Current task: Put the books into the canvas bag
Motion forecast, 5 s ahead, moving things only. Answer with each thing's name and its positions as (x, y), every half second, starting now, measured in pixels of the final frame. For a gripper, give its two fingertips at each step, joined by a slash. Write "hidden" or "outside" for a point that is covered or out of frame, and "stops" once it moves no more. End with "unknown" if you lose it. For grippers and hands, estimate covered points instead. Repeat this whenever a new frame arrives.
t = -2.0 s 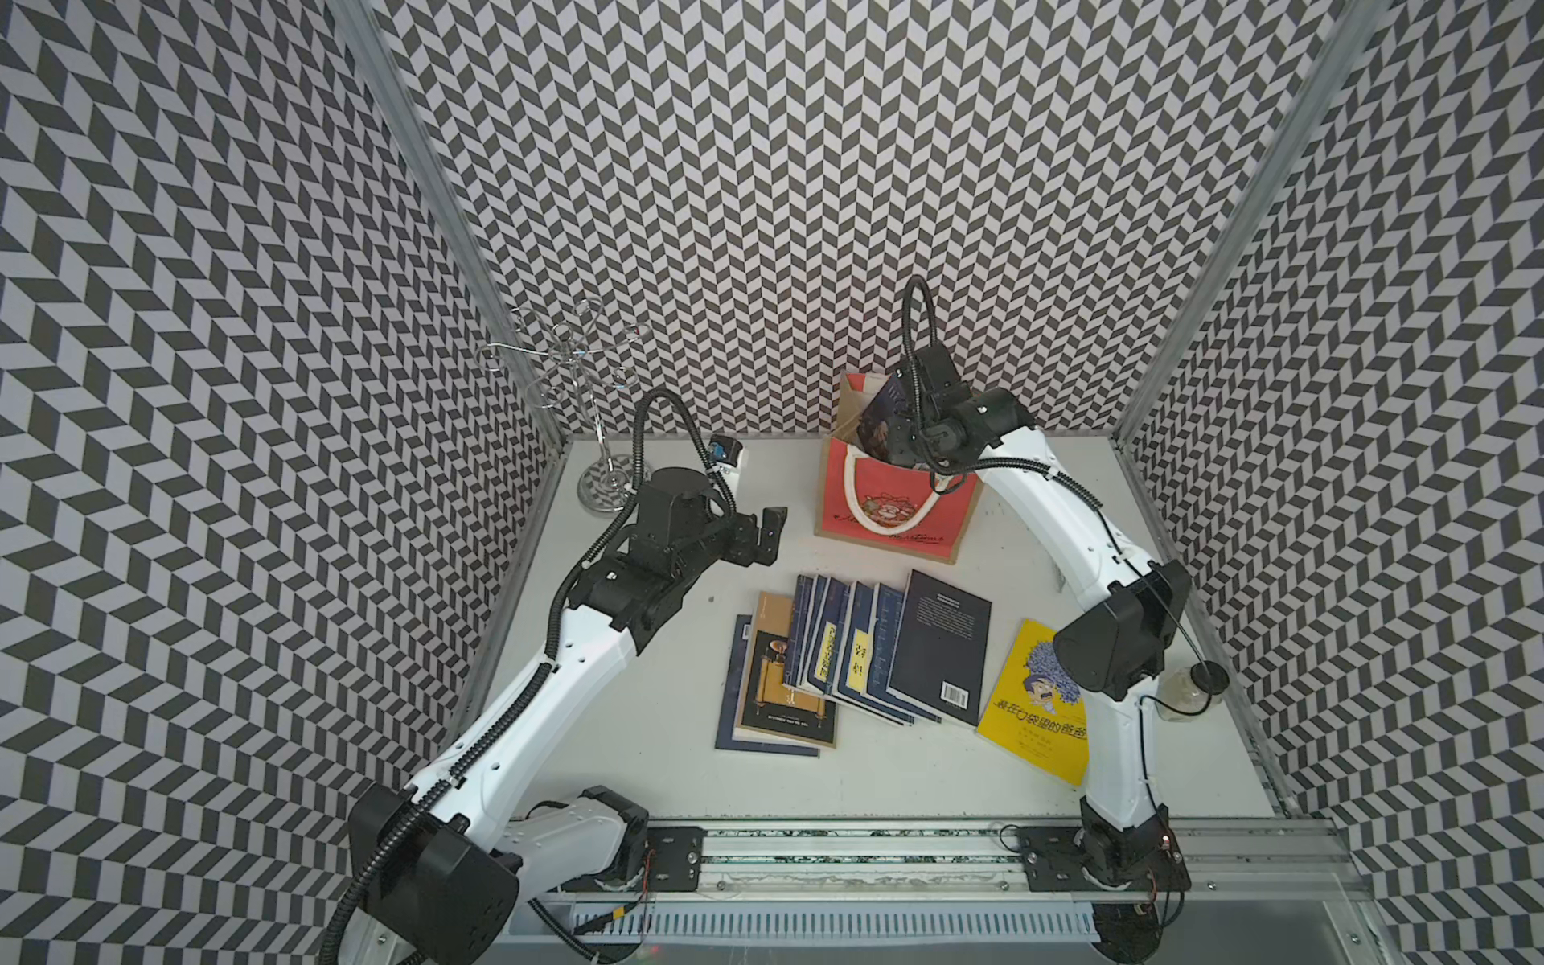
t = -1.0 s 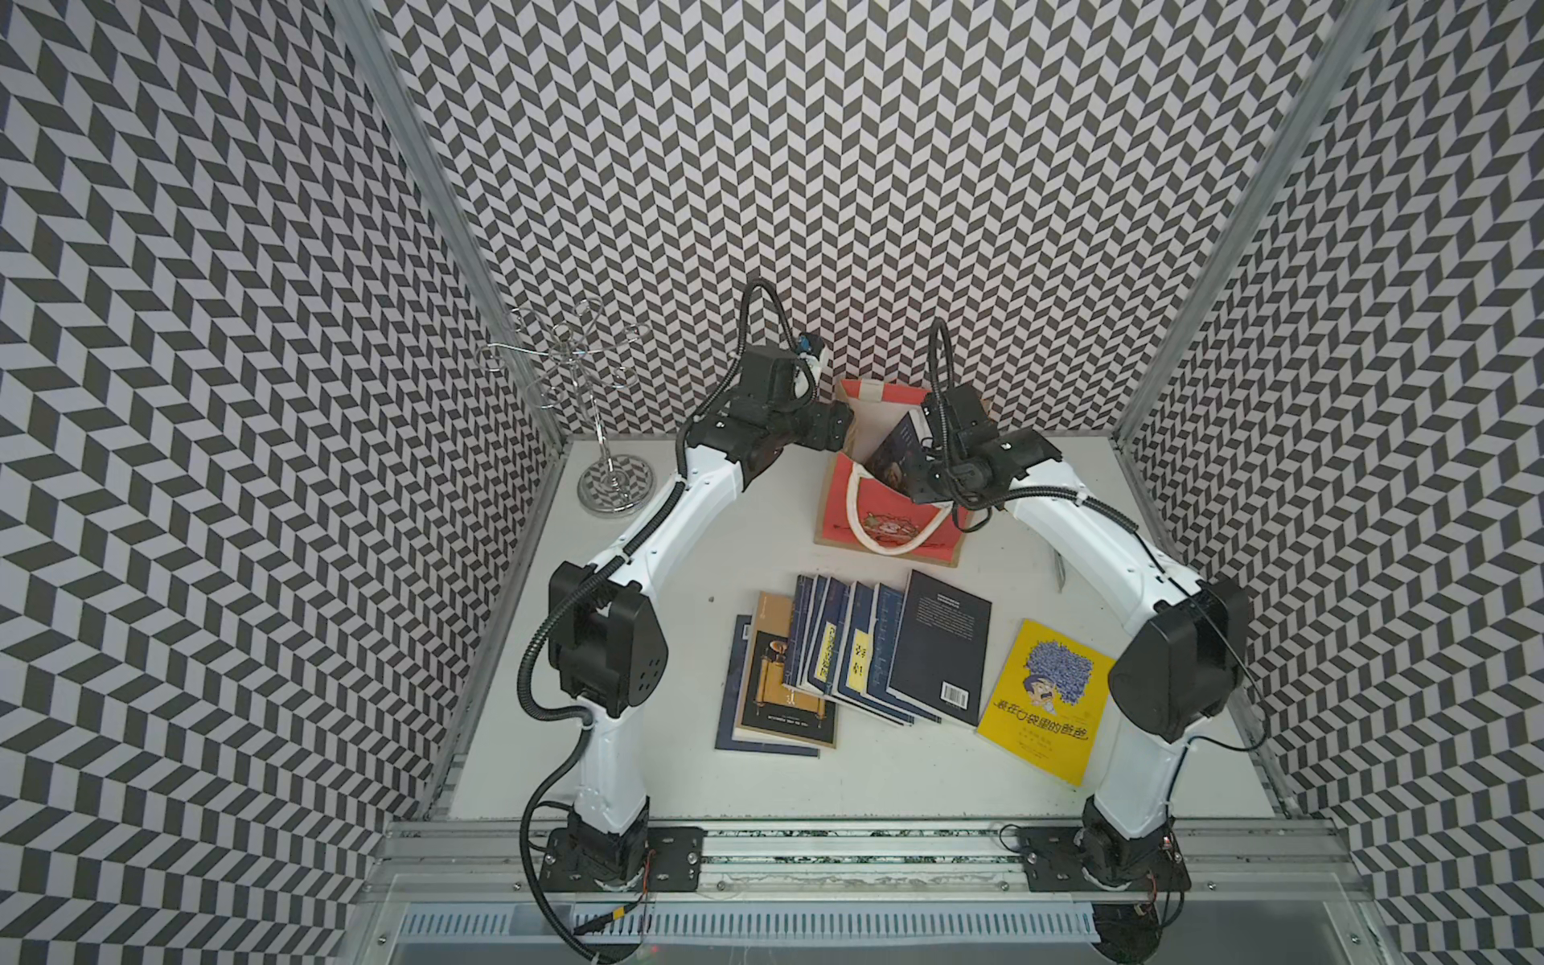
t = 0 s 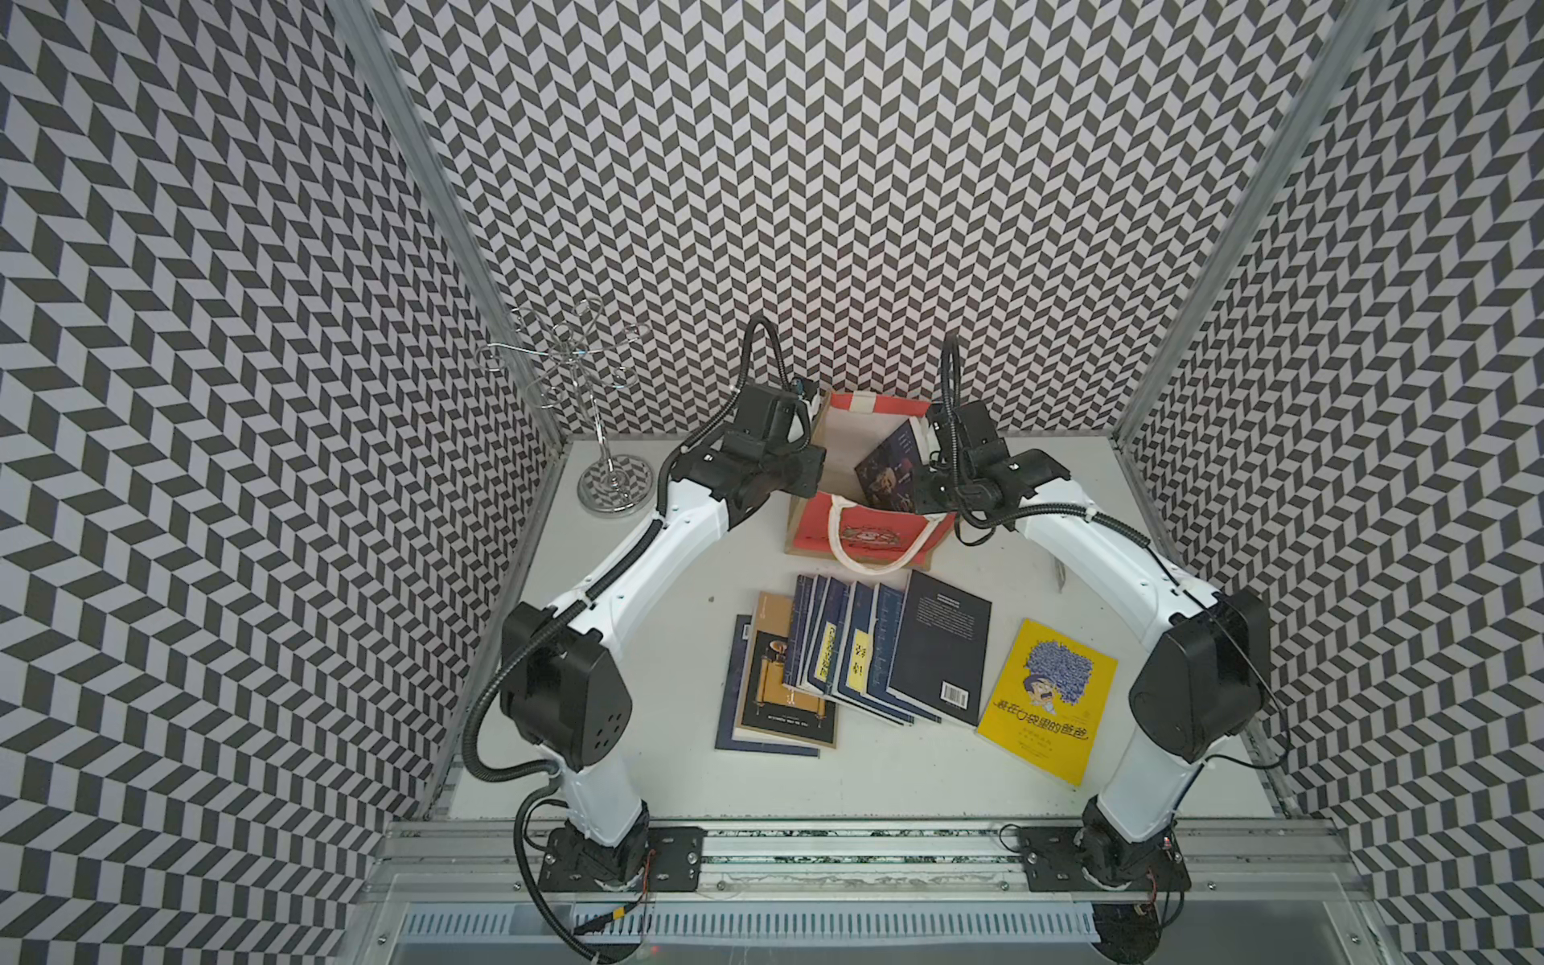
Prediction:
robot's right gripper: (921, 486)/(929, 485) (921, 488)/(929, 488) (949, 487)/(957, 488) (938, 499)/(946, 501) (924, 500)/(938, 506) (938, 464)/(970, 475) (950, 450)/(984, 461) (951, 473)/(953, 473) (955, 441)/(957, 441) (945, 420)/(951, 422) (932, 417)/(954, 421)

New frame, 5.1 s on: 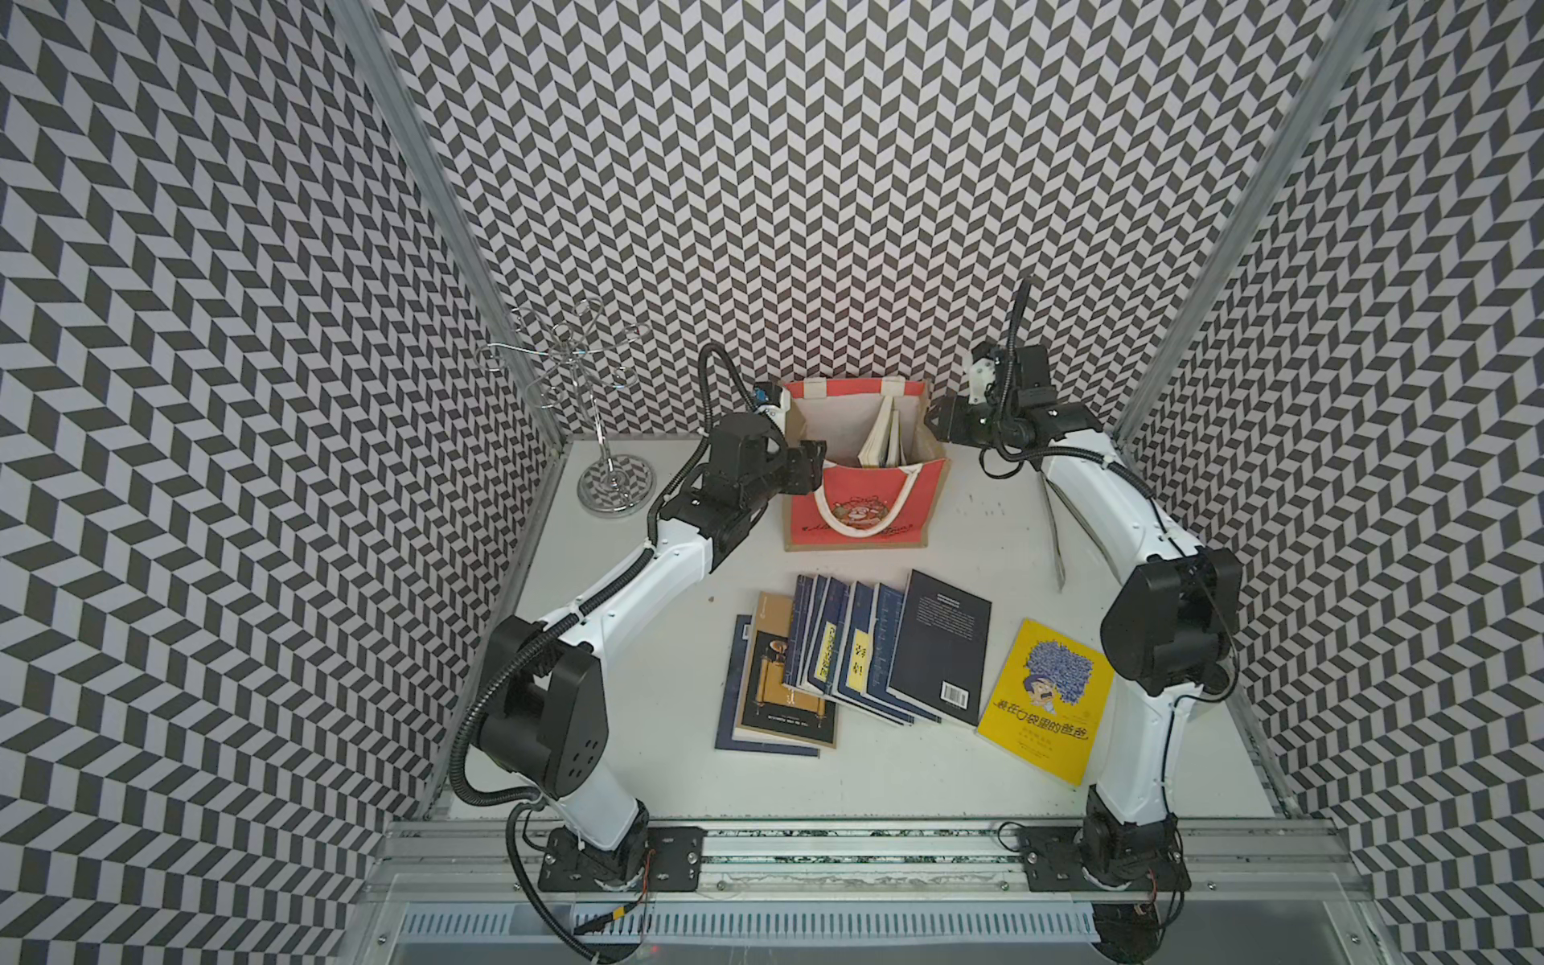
dark navy book with barcode: (941, 647) (941, 647) (941, 647) (941, 647) (922, 647) (918, 654) (931, 663) (925, 673) (918, 684) (913, 692) (910, 698)
robot's left gripper: (786, 441)/(824, 443) (774, 443)/(831, 452) (856, 606)/(903, 637) (868, 617)/(915, 644) (839, 603)/(884, 617) (843, 618)/(887, 631) (847, 613)/(890, 626) (844, 610)/(887, 623) (834, 606)/(876, 619) (840, 621)/(875, 632) (842, 641)/(866, 648)
robot's right gripper: (929, 416)/(954, 421) (932, 419)/(972, 425) (962, 581)/(1011, 597) (942, 645)/(993, 656) (912, 653)/(955, 657) (895, 642)/(930, 640) (925, 619)/(970, 627) (928, 626)/(972, 637) (894, 641)/(931, 639) (885, 645)/(920, 639) (880, 646)/(915, 639)

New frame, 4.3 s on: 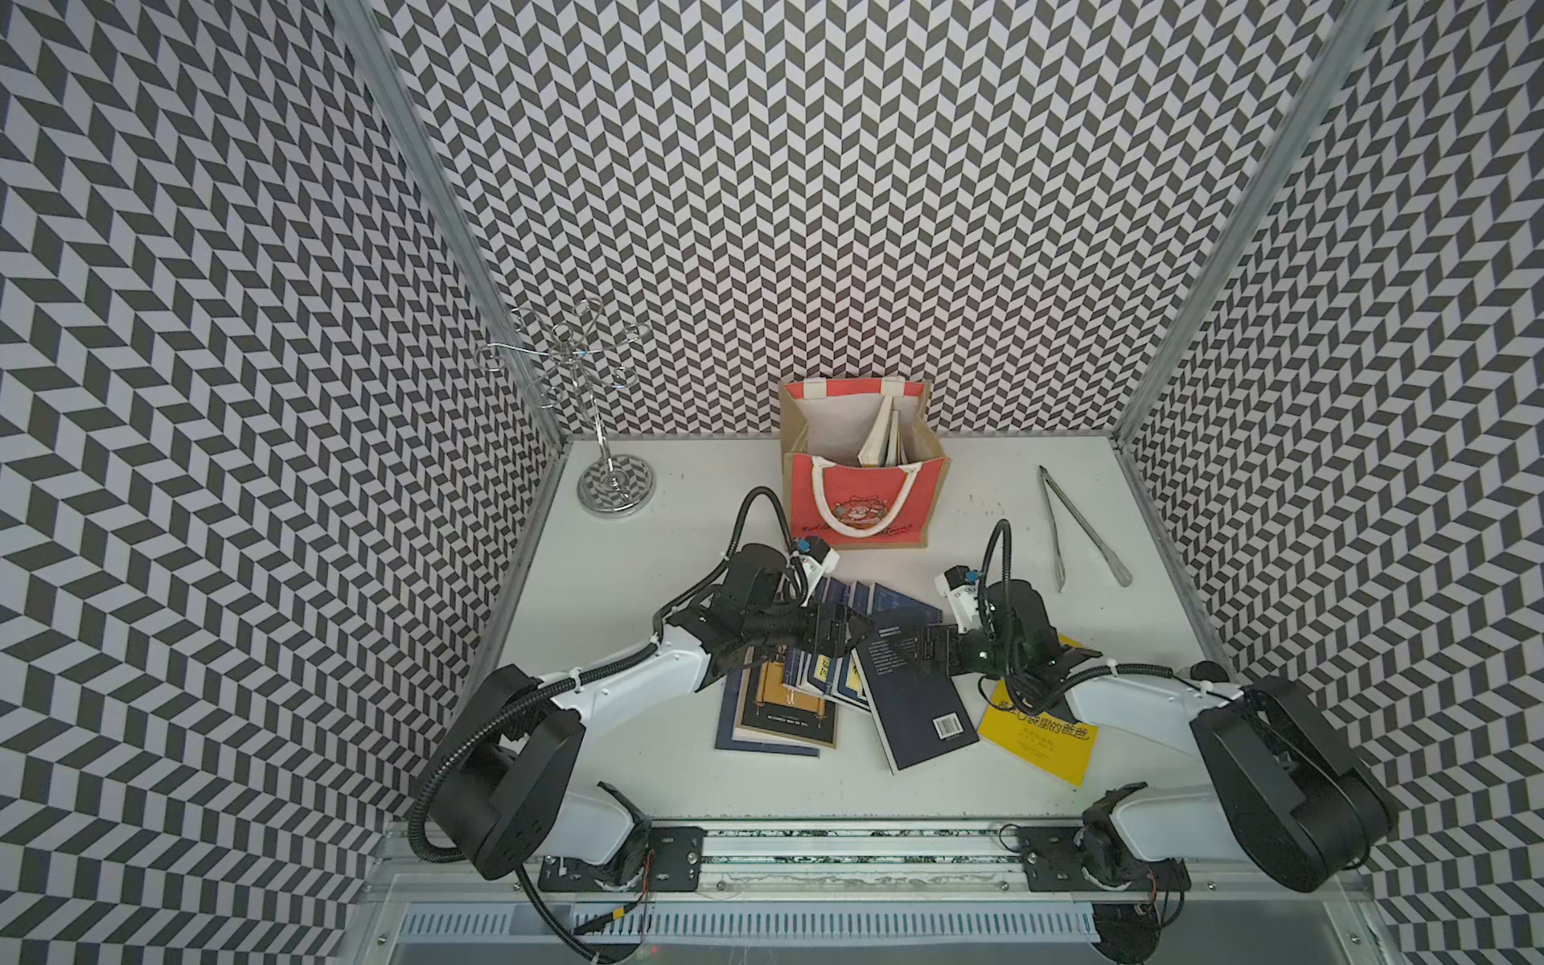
dark navy book with barcode: (914, 690) (912, 696) (909, 701) (896, 632) (869, 451) (854, 389) (842, 357) (836, 383) (849, 415) (862, 441) (865, 448)
robot's left gripper: (837, 615)/(876, 627) (840, 635)/(870, 643) (850, 648)/(856, 650) (845, 616)/(847, 617) (807, 440)/(811, 442) (816, 360)/(821, 361) (801, 347)/(805, 348) (804, 373)/(809, 374) (835, 404)/(838, 405) (855, 429)/(858, 430) (870, 423)/(877, 424)
robot's right gripper: (889, 644)/(925, 640) (881, 646)/(916, 639) (877, 648)/(911, 639) (888, 628)/(923, 620) (938, 542)/(981, 545) (939, 547)/(982, 552) (937, 557)/(980, 561) (933, 561)/(977, 565) (930, 564)/(972, 565) (938, 485)/(983, 480) (936, 493)/(984, 493)

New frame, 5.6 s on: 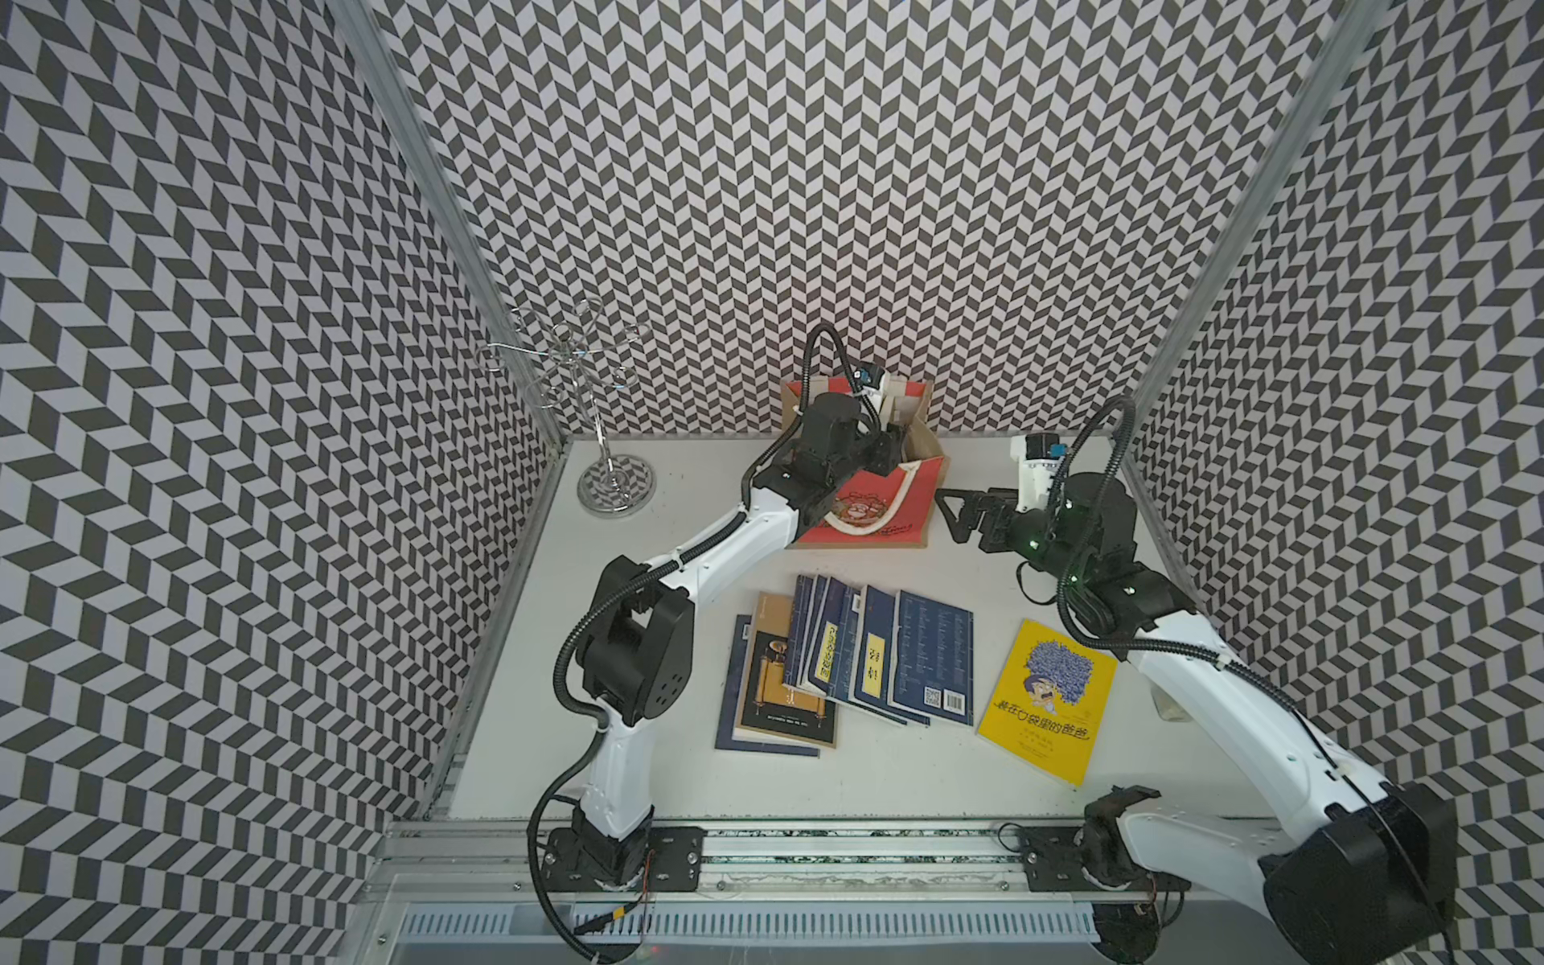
red canvas bag: (864, 463) (864, 463) (861, 461) (859, 458) (860, 458) (867, 456) (894, 458) (917, 480) (918, 493) (904, 495) (884, 493)
dark book with illustrated cover: (893, 456) (864, 463) (852, 463) (847, 456) (848, 455) (857, 452) (890, 451) (913, 474) (914, 491) (896, 497) (875, 493)
dark navy book with barcode: (861, 451) (839, 463) (832, 461) (825, 454) (827, 453) (837, 447) (872, 444) (896, 473) (897, 491) (879, 497) (858, 493)
robot's left gripper: (873, 412)/(904, 421) (827, 371)/(877, 376) (819, 382)/(867, 384) (759, 396)/(797, 394) (765, 412)/(789, 411) (796, 407)/(797, 407) (856, 390)/(857, 390) (883, 383)/(884, 384) (905, 393)/(906, 393) (851, 398)/(852, 399) (818, 405)/(819, 405)
robot's right gripper: (936, 493)/(985, 493) (936, 495)/(985, 494) (933, 497)/(981, 497) (927, 502)/(974, 503) (925, 492)/(973, 493) (942, 488)/(993, 496) (1010, 506)/(1060, 534) (1027, 506)/(1072, 537) (1020, 509)/(1060, 537) (964, 519)/(1002, 537) (941, 519)/(976, 533)

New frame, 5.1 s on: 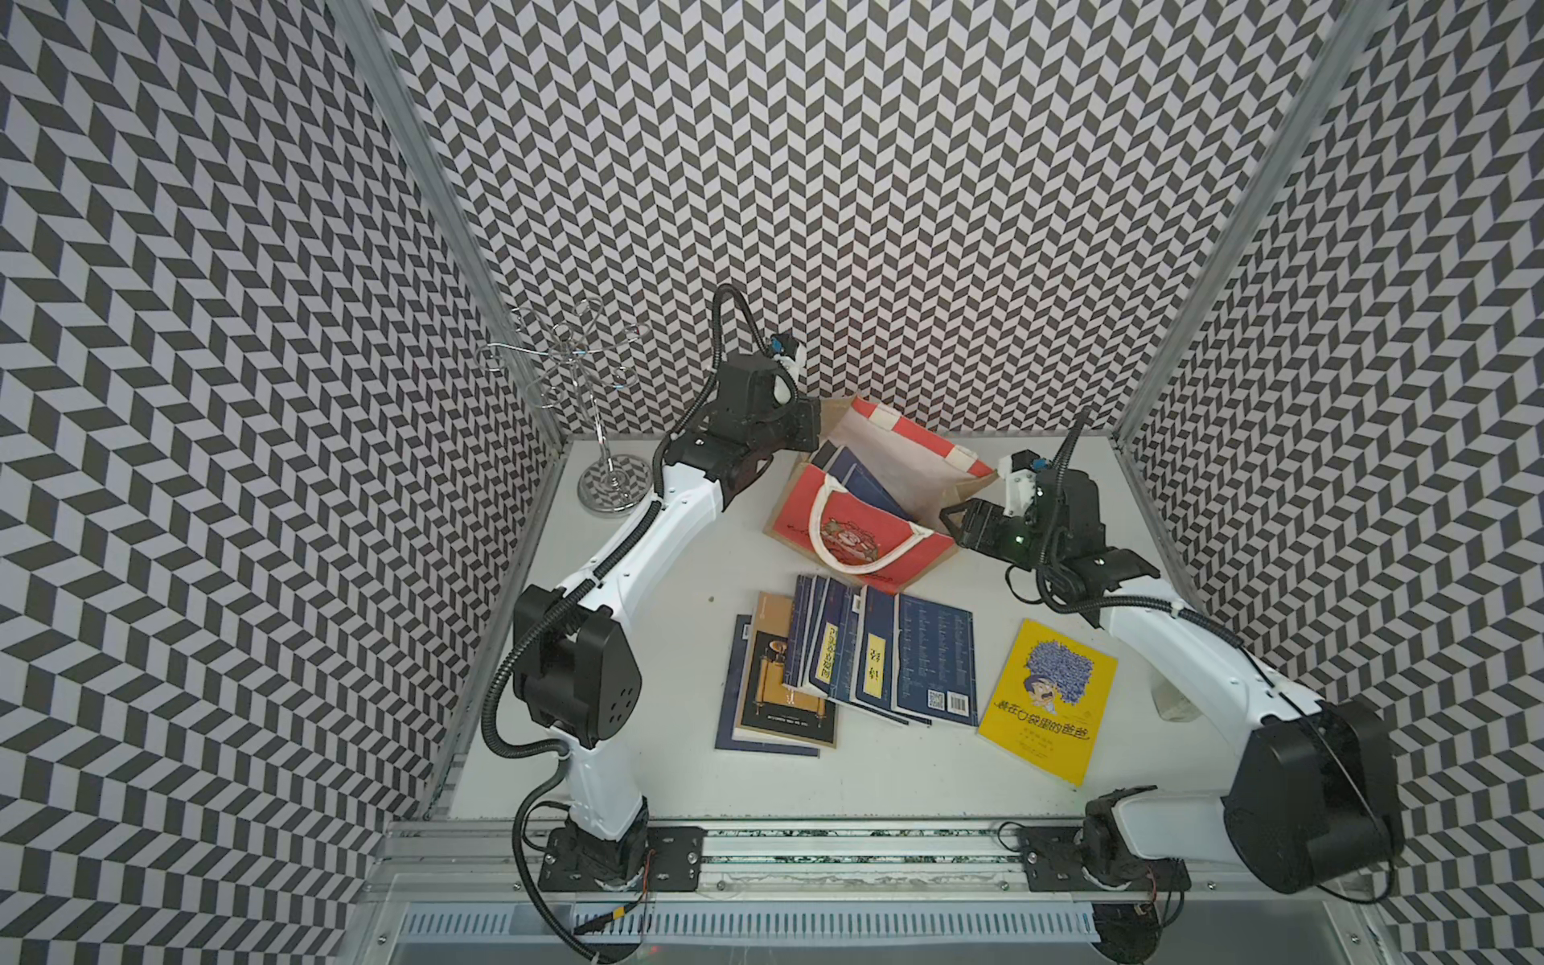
blue book with QR codes: (936, 659) (936, 659) (936, 659) (936, 659) (936, 659) (926, 663) (910, 671) (898, 678) stops
robot's left gripper: (816, 404)/(818, 404) (812, 394)/(813, 394) (797, 412)/(827, 411) (733, 453)/(786, 449) (819, 598)/(867, 616) (866, 623)/(911, 640) (838, 629)/(879, 639) (844, 639)/(882, 647) (836, 634)/(874, 639) (843, 630)/(871, 634) (851, 631)/(860, 632)
robot's right gripper: (941, 513)/(967, 523) (956, 461)/(958, 461) (954, 449)/(977, 456) (960, 527)/(1000, 538) (937, 636)/(980, 651) (920, 644)/(960, 651) (889, 664)/(924, 662) (885, 662)/(920, 654) (882, 662)/(914, 651) (870, 665)/(899, 649) (862, 664)/(890, 646)

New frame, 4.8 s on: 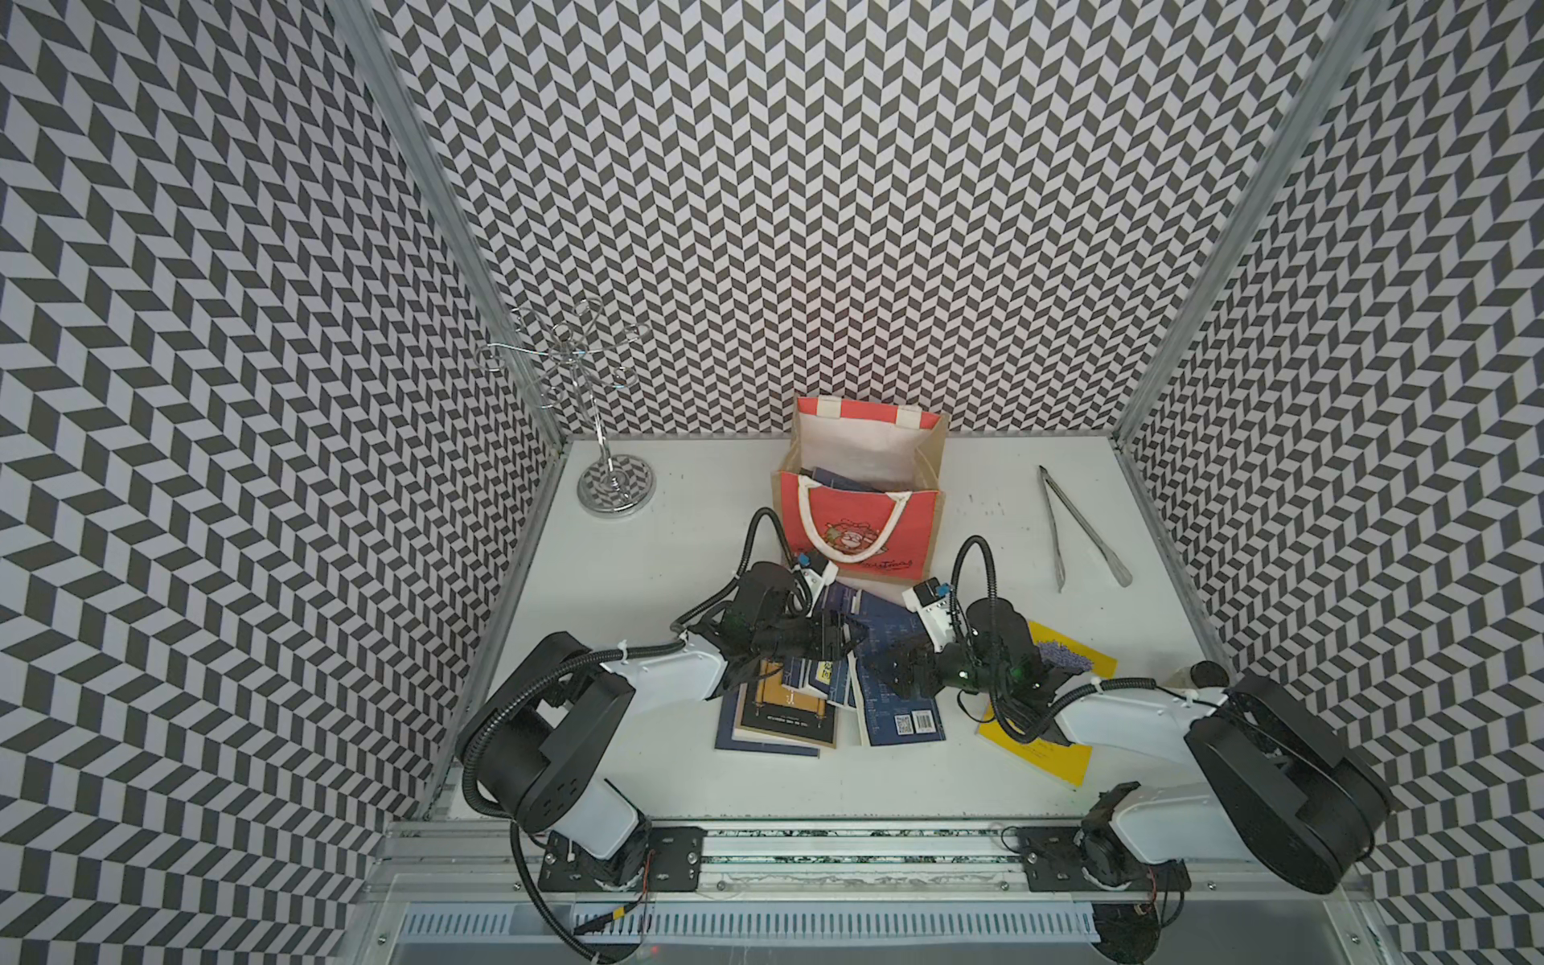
blue book with QR codes: (900, 680) (892, 670) (852, 620) (801, 557) (793, 542) (788, 532) (788, 529) (792, 501) (839, 423) (866, 418) (849, 458)
robot's left gripper: (848, 629)/(869, 632) (855, 630)/(856, 630) (811, 577)/(812, 578) (740, 534)/(741, 534) (720, 530)/(720, 531) (713, 528)/(713, 529) (711, 525)/(711, 525) (711, 523)/(711, 524) (722, 482)/(731, 491) (728, 459)/(754, 459) (740, 469)/(768, 468)
robot's right gripper: (863, 664)/(892, 647) (862, 664)/(891, 646) (902, 621)/(933, 605) (904, 615)/(921, 596) (879, 602)/(886, 585) (848, 588)/(845, 567) (831, 593)/(827, 582) (827, 563)/(826, 561) (887, 417)/(888, 418) (892, 434)/(896, 436) (873, 471)/(877, 471)

